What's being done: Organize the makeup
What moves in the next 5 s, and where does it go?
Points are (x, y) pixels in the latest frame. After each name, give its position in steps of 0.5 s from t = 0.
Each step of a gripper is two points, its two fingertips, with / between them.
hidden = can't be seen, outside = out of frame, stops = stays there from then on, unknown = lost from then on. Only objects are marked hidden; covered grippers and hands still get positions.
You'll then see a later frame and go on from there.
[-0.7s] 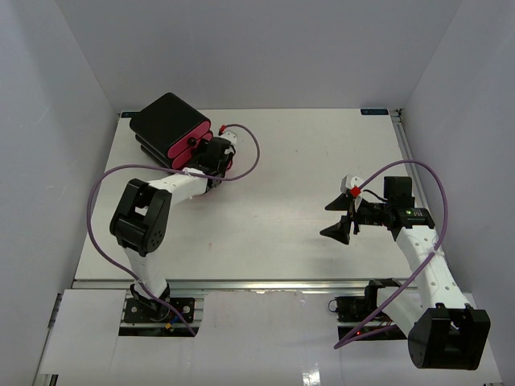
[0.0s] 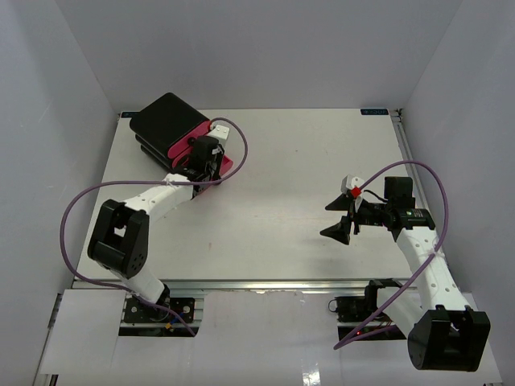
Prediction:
pink drawer with black knob: (202, 164) (202, 164) (202, 164) (202, 164) (202, 164) (202, 164) (201, 164) (194, 157) (185, 149) stops
robot's left gripper: (211, 164)/(212, 164) (205, 172)/(207, 173) (199, 167)/(200, 167) (203, 166)/(205, 167) (205, 160)/(211, 162) (220, 155)/(231, 159) (236, 190)/(240, 192) (214, 173)/(230, 181) (196, 163)/(217, 171) (203, 161)/(226, 168) (210, 187)/(230, 201)
robot's right gripper: (320, 231)/(325, 208) (320, 231)/(325, 208) (320, 231)/(325, 208) (320, 231)/(325, 208) (320, 231)/(325, 208) (320, 231)/(325, 208) (320, 231)/(325, 208) (321, 230)/(327, 207) (321, 230)/(328, 207) (322, 229)/(329, 206) (335, 214)/(351, 198)

